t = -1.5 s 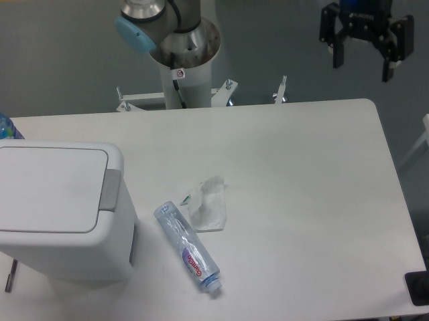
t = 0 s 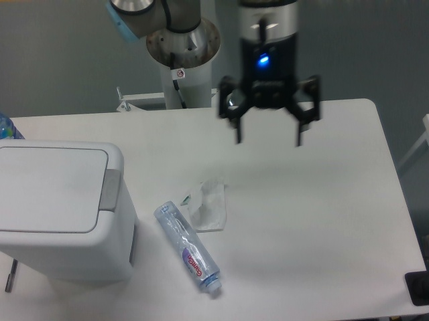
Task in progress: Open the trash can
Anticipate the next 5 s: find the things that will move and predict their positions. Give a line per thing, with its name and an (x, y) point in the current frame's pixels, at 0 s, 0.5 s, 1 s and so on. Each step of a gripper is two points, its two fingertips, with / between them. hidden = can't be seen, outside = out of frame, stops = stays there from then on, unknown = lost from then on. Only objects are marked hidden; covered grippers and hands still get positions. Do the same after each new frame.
white trash can lid: (50, 189) (50, 189) (50, 189) (50, 189) (50, 189) (50, 189) (50, 189) (47, 186) (36, 180) (3, 171) (3, 171)
gripper: (291, 159)/(236, 157) (202, 197)/(148, 194) (176, 208)/(122, 206) (167, 210)/(114, 208) (166, 212)/(114, 210) (162, 214)/(110, 211) (162, 214)/(111, 211) (162, 214)/(111, 211) (163, 218)/(110, 215) (206, 211)/(149, 214) (287, 186)/(233, 190)

